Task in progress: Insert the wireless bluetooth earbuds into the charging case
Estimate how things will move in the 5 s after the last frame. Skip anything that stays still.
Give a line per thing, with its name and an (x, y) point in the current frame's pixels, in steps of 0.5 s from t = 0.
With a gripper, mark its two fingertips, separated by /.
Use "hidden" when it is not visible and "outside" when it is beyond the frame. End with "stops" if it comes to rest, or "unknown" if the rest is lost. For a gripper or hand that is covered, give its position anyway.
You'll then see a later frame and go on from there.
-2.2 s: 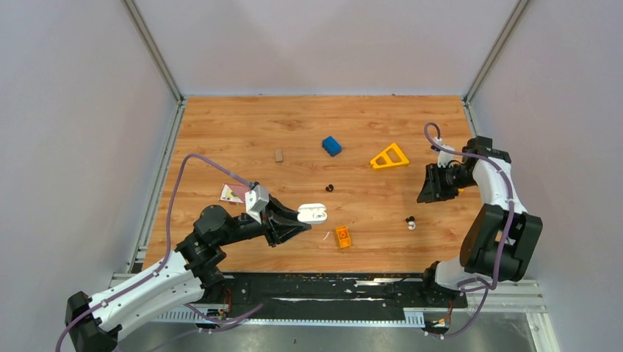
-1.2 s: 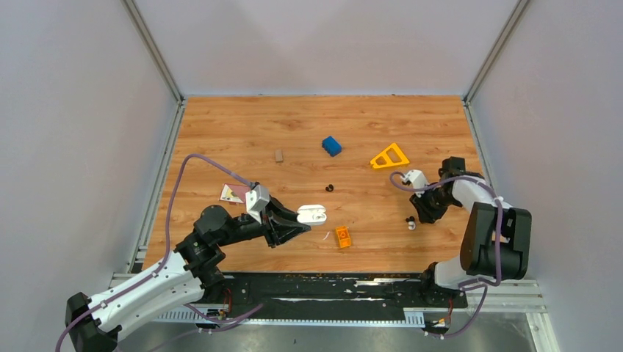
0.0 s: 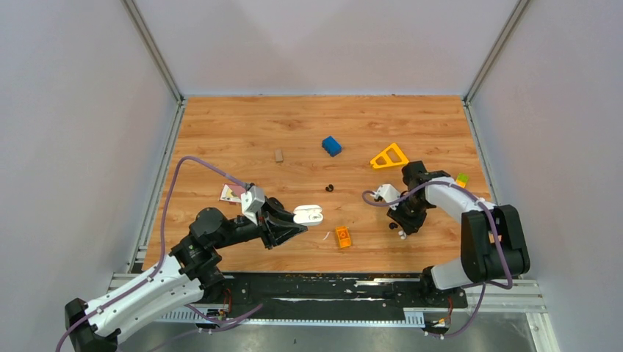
white earbud: (403, 234) (384, 243) (375, 242) (375, 242) hidden hidden hidden (376, 231) stops
robot's right gripper: (407, 233)/(409, 229) (385, 244)/(386, 239) (387, 241)/(387, 235) (371, 238)/(370, 233) (372, 248)/(367, 234) (371, 246)/(367, 231) (370, 239)/(369, 224) (369, 220)/(372, 208) (374, 228)/(373, 222) stops

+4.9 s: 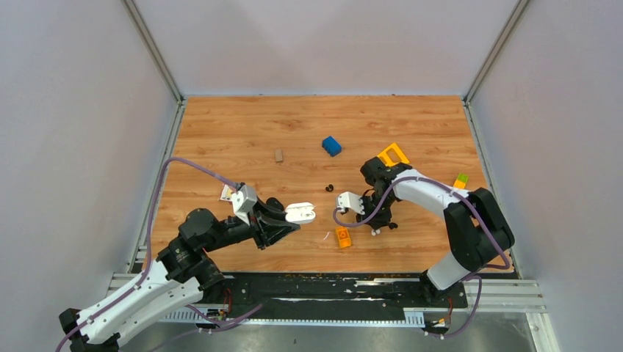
white charging case: (301, 213) (299, 214) (298, 214) (298, 214) (298, 214) (298, 214) (298, 214) (302, 215) (312, 218) (322, 222) (325, 224)
white earbud: (376, 231) (375, 233) (375, 233) (375, 234) (375, 234) (375, 235) (379, 236) (375, 227) (362, 215) hidden hidden
robot's left gripper: (298, 218)/(300, 224) (297, 219)/(299, 225) (297, 219)/(299, 225) (296, 220)/(298, 226) (296, 219)/(298, 225) (296, 219)/(298, 225) (296, 219)/(298, 225) (297, 219)/(299, 225) (308, 225)/(311, 230) (316, 226)/(318, 232) (318, 228)/(320, 234)
robot's right gripper: (375, 228)/(374, 223) (379, 234)/(378, 228) (378, 237)/(377, 231) (373, 230)/(372, 225) (375, 234)/(374, 228) (376, 236)/(375, 231) (376, 237)/(376, 234) (375, 226)/(375, 225) (361, 215)/(360, 214) (336, 215)/(336, 214) (323, 224)/(323, 222)

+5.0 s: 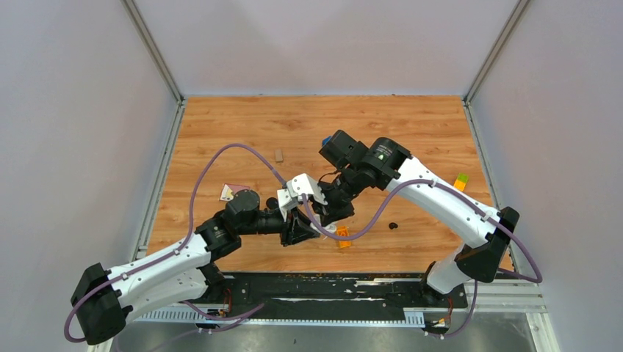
white charging case: (325, 225) (327, 227) (327, 227) (328, 225) (328, 223) (328, 223) (332, 222) (335, 219) (324, 216) (307, 216) (311, 235)
robot's left gripper: (318, 228)/(320, 234) (320, 228)/(321, 234) (320, 229)/(322, 234) (321, 226)/(323, 232) (322, 225)/(324, 231) (323, 227)/(324, 233) (327, 227)/(328, 232) (331, 221)/(332, 226) (320, 219)/(323, 223) (303, 220)/(307, 222) (309, 239)/(313, 239)
robot's right gripper: (323, 224)/(322, 222) (319, 223)/(319, 221) (319, 223)/(319, 221) (320, 226)/(318, 220) (332, 222)/(328, 204) (349, 228)/(346, 200) (346, 236)/(340, 209) (348, 240)/(341, 212) (359, 214)/(363, 190) (365, 222)/(372, 201) (370, 214)/(380, 194)

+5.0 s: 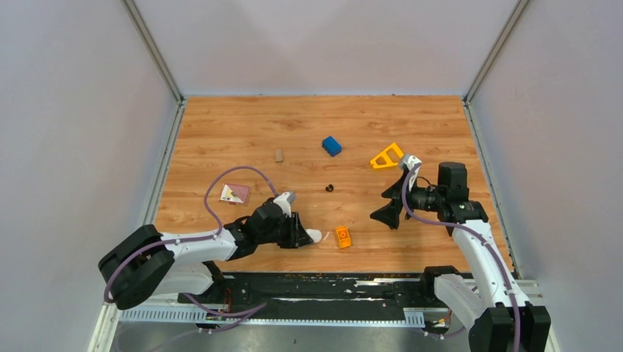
black charging case: hidden hidden (274, 205) (274, 205) (274, 205) hidden hidden (299, 208) (324, 210) (328, 205) (328, 205)
robot's left gripper: (308, 240)/(313, 240) (296, 239)/(307, 239) (257, 225)/(271, 225) (215, 219)/(238, 222) (231, 204)/(257, 201) (262, 210)/(282, 202) (266, 208)/(280, 200) (285, 202)/(295, 198) (325, 201)/(334, 206) (320, 200)/(332, 210) (297, 196)/(315, 202)
robot's right gripper: (370, 214)/(381, 194) (372, 213)/(382, 194) (362, 201)/(371, 183) (321, 194)/(327, 176) (309, 184)/(315, 171) (347, 194)/(356, 175) (347, 196)/(356, 178) (350, 195)/(359, 178) (356, 191)/(365, 176) (365, 188)/(374, 174) (353, 199)/(353, 185)

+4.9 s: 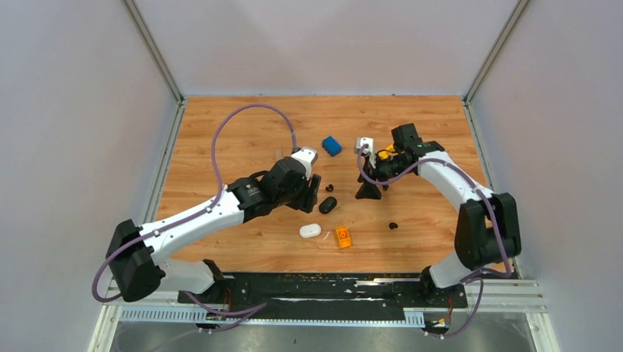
black charging case: (328, 205) (328, 205) (328, 205) (329, 205) hidden (337, 202) (337, 203) (337, 203) (337, 205) (338, 211) (341, 214)
robot's left gripper: (299, 193)/(316, 200) (281, 212)/(302, 215) (276, 215)/(296, 217) (277, 214)/(297, 216) (283, 215)/(302, 217) (320, 213)/(332, 217) (332, 209)/(343, 211) (338, 207)/(346, 208) (339, 204)/(344, 204) (339, 208)/(343, 208) (338, 209)/(340, 214)
robot's right gripper: (356, 196)/(357, 182) (342, 208)/(338, 190) (334, 209)/(329, 193) (334, 212)/(328, 200) (336, 212)/(334, 202) (342, 206)/(342, 194) (344, 209)/(345, 196) (345, 211)/(346, 198) (344, 213)/(344, 200) (344, 220)/(344, 202) (349, 226)/(346, 209)

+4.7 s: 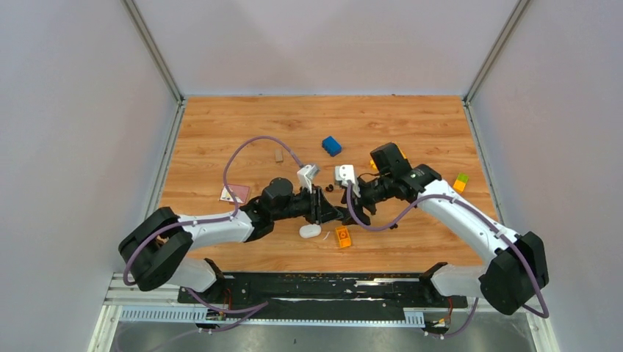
robot's left gripper: (339, 212)/(342, 214) (338, 210)/(339, 216) (342, 215)/(343, 221) (342, 211)/(345, 220) (343, 215)/(345, 221) (343, 216)/(345, 222) (343, 217)/(344, 223) (342, 217)/(343, 223) (341, 217)/(342, 223) (332, 219)/(333, 225) (326, 221)/(328, 227)
robot's right gripper: (343, 222)/(341, 203) (352, 232)/(348, 216) (350, 228)/(348, 218) (348, 215)/(347, 209) (350, 219)/(349, 212) (349, 219)/(348, 212) (348, 219)/(347, 212) (343, 212)/(343, 203) (353, 191)/(353, 183) (385, 217)/(387, 209) (395, 220)/(397, 215)

